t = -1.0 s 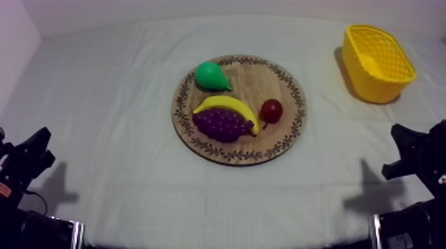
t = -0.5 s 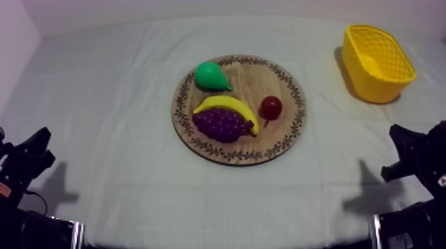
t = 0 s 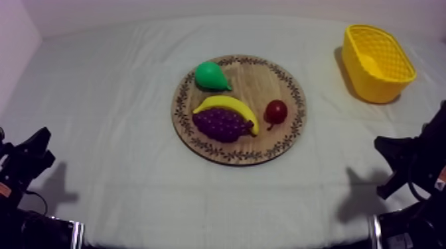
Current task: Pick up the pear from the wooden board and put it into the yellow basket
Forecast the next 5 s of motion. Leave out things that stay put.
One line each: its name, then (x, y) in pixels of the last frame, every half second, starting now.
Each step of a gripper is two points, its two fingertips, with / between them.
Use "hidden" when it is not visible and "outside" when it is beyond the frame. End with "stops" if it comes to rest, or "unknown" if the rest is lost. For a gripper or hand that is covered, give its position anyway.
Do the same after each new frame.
green pear: (211, 77) (211, 77) (211, 77) (211, 77) (211, 77) (211, 77) (211, 77) (211, 77) (213, 74) (229, 54) (268, 30)
robot's right gripper: (382, 137)/(382, 137) (369, 105)/(370, 105) (318, 49)/(318, 48) (248, 4)/(248, 4) (229, 23)/outside (219, 49)/(233, 12) (204, 77)/(216, 43) (201, 86)/(211, 60) (201, 90)/(211, 66) (213, 60)/(225, 33) (248, 27)/(269, 2)

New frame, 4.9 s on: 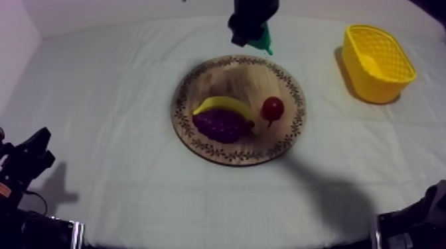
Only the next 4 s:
green pear: (256, 34) (318, 14) (370, 10) (385, 35) (377, 61) (374, 56) (369, 54) (366, 56) (368, 58)
robot's right gripper: (238, 38)/(256, 11) outside (363, 6)/(386, 1) (371, 35)/(392, 31) (363, 45)/(390, 40) (381, 12)/(405, 13) (404, 17)/(415, 18) (397, 104)/(398, 104) (396, 133)/(397, 133)

